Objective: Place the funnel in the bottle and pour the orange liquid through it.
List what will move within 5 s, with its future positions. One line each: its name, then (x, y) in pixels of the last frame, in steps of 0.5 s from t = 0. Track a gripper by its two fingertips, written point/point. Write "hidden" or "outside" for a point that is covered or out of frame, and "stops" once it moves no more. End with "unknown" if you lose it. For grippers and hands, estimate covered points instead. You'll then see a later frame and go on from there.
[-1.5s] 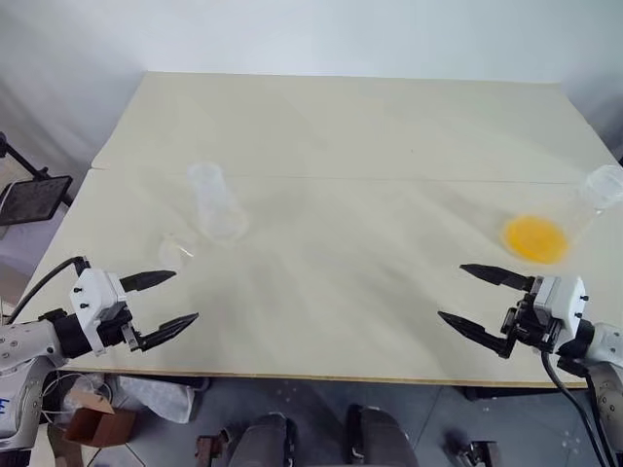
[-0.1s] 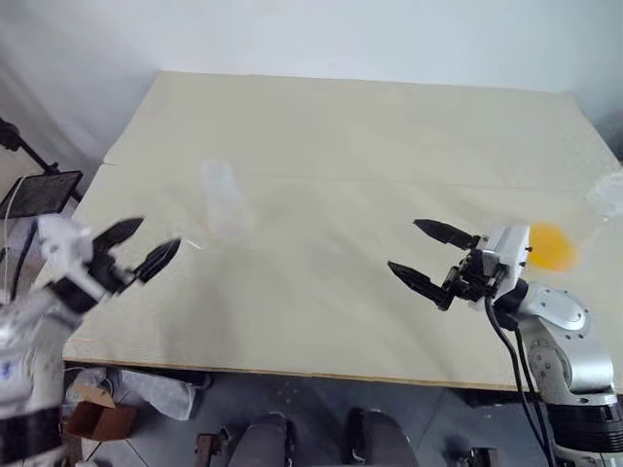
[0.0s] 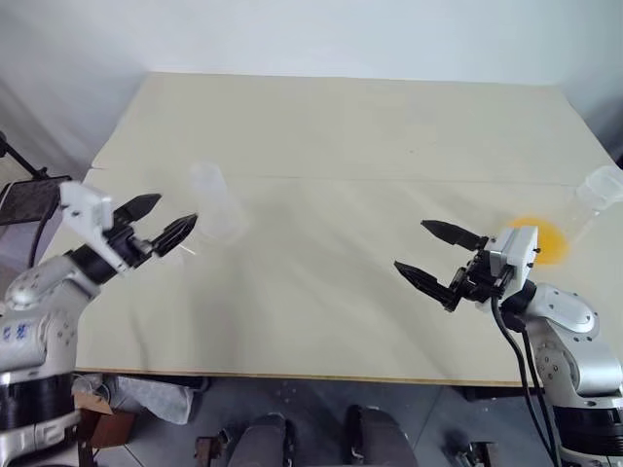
translucent plastic conical bottle: (217, 204) (242, 202) (267, 201) (315, 205) (335, 217) (355, 230) (363, 238) stops
clear funnel: (177, 251) (181, 250) (185, 249) (188, 248) (185, 249) (183, 250) (174, 254) (164, 249) (143, 244) (128, 228) (134, 210)
large clear flask with orange liquid: (563, 219) (567, 222) (572, 224) (576, 226) (574, 225) (572, 224) (563, 220) (568, 224) stops
left gripper: (162, 195)/(198, 214) (205, 186)/(232, 205) (248, 178)/(266, 197) (303, 174)/(316, 196) (295, 171)/(309, 198) (286, 167)/(303, 201) (220, 191)/(244, 226) (94, 263)/(135, 283) (83, 272)/(128, 285) (133, 252)/(173, 263) (100, 254)/(145, 259)
right gripper: (421, 222)/(393, 262) (436, 233)/(405, 270) (450, 244)/(416, 279) (475, 260)/(435, 293) (477, 258)/(436, 291) (479, 255)/(437, 289) (449, 243)/(414, 283) (388, 241)/(368, 291) (377, 245)/(362, 295) (388, 244)/(370, 291) (389, 246)/(370, 293)

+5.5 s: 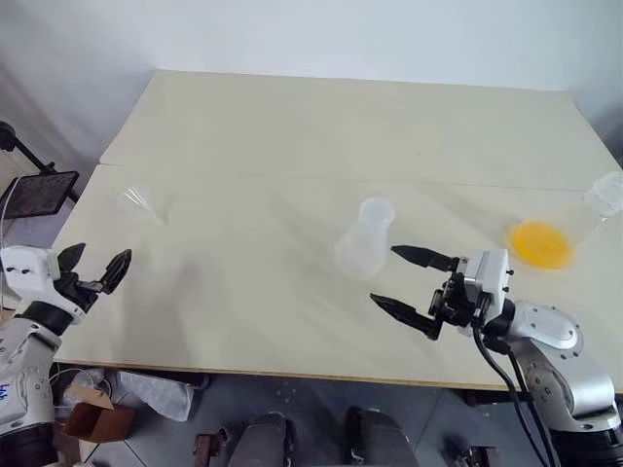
clear funnel: (139, 202) (139, 202) (138, 201) (137, 200) (158, 196) (170, 191) (182, 192) (197, 212) (214, 255) (215, 270) (216, 285)
left gripper: (86, 243)/(131, 249) (89, 233)/(132, 239) (103, 224)/(142, 230) (117, 215)/(153, 221) (125, 217)/(159, 224) (161, 208)/(193, 215) (181, 208)/(200, 213) (198, 223)/(203, 227) (196, 254)/(203, 264) (197, 258)/(208, 276) (199, 263)/(213, 288)
right gripper: (390, 248)/(370, 294) (395, 241)/(372, 286) (399, 241)/(375, 285) (404, 241)/(378, 284) (404, 240)/(378, 283) (406, 238)/(378, 282) (408, 239)/(379, 281) (416, 243)/(385, 285) (438, 265)/(410, 310) (427, 261)/(401, 306) (416, 257)/(391, 303)

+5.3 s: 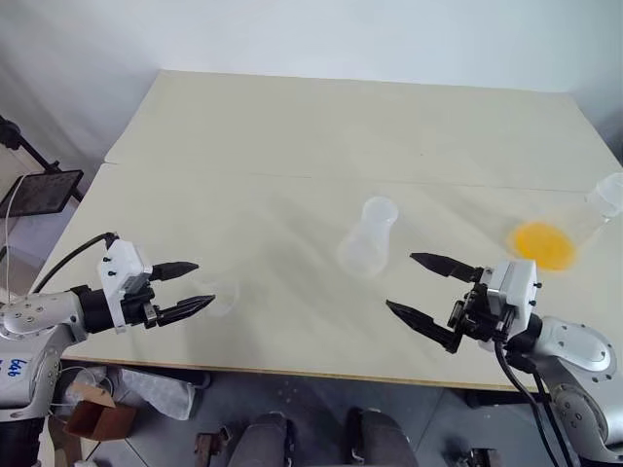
clear funnel: (217, 294) (209, 290) (203, 281) (214, 268) (268, 203) (329, 193) (350, 197) (357, 205) (373, 206) (379, 202) (381, 197)
left gripper: (200, 266)/(216, 296) (193, 272)/(213, 298) (192, 276)/(205, 291) (199, 270)/(204, 274) (253, 202)/(256, 207) (323, 192)/(326, 197) (347, 195)/(349, 198) (349, 203)/(351, 207) (362, 205)/(364, 209) (373, 199)/(375, 203) (383, 191)/(385, 195)
right gripper: (409, 255)/(386, 301) (405, 253)/(381, 298) (404, 249)/(379, 294) (405, 250)/(379, 293) (440, 260)/(408, 301) (458, 269)/(420, 306) (454, 268)/(414, 304) (451, 266)/(410, 301) stops

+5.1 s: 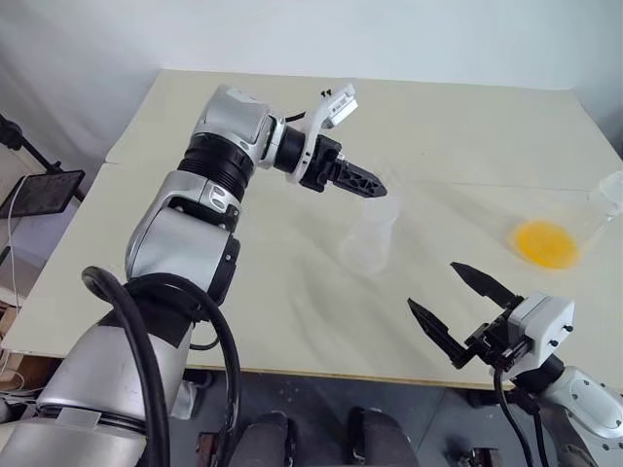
large clear flask with orange liquid: (571, 223) (564, 219) (567, 221) (564, 220) (569, 221) (571, 221) (554, 213) (509, 192) (474, 172) (463, 156) (467, 142)
left gripper: (386, 190)/(387, 194) (334, 177)/(338, 205) (277, 210)/(286, 250) (276, 229)/(287, 273) (280, 230)/(293, 275) (280, 229)/(295, 274) (281, 228)/(295, 273) (281, 225)/(296, 271) (281, 223)/(297, 268) (283, 220)/(301, 265) (284, 220)/(302, 264)
right gripper: (450, 263)/(408, 298) (475, 268)/(428, 302) (595, 286)/(556, 316) outside (621, 190)/(599, 199) (621, 181)/(592, 188) (599, 164)/(566, 175) (538, 140)/(500, 163) (484, 117)/(443, 152) (446, 114)/(413, 156) (432, 119)/(407, 168)

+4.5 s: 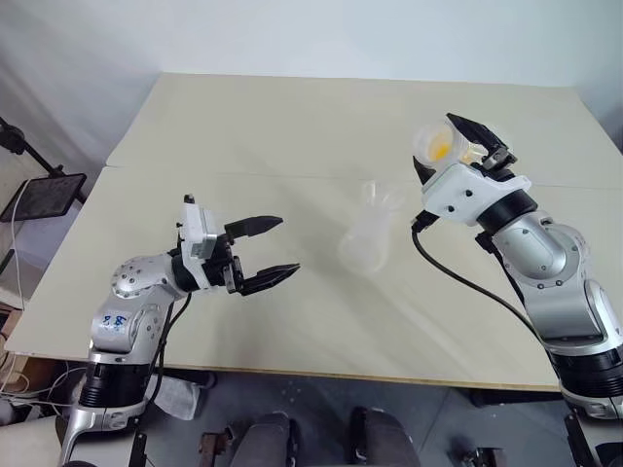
large clear flask with orange liquid: (463, 156) (467, 142) (461, 144) (461, 138) (464, 129) (465, 122) (463, 121) stops
right gripper: (446, 114)/(413, 156) (432, 119)/(407, 168) (411, 144)/(398, 189) (406, 146)/(397, 182) (405, 142)/(399, 182) (404, 140)/(400, 179) (402, 140)/(398, 178) (399, 142)/(395, 179) stops

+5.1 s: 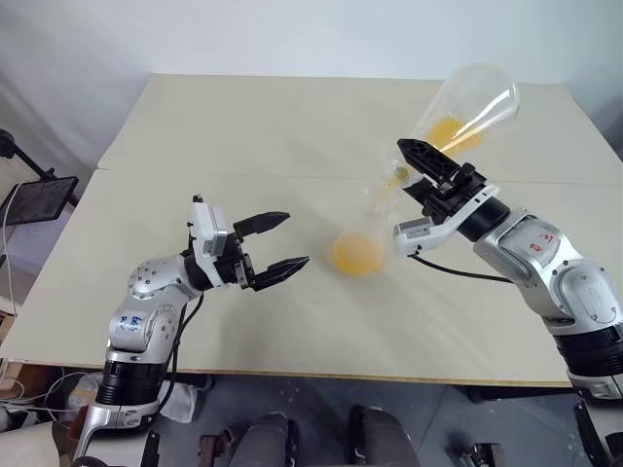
large clear flask with orange liquid: (459, 119) (460, 118) (460, 119) (461, 117) (462, 115) (463, 115) (463, 119) (466, 116) (468, 113) (468, 109) (469, 105)

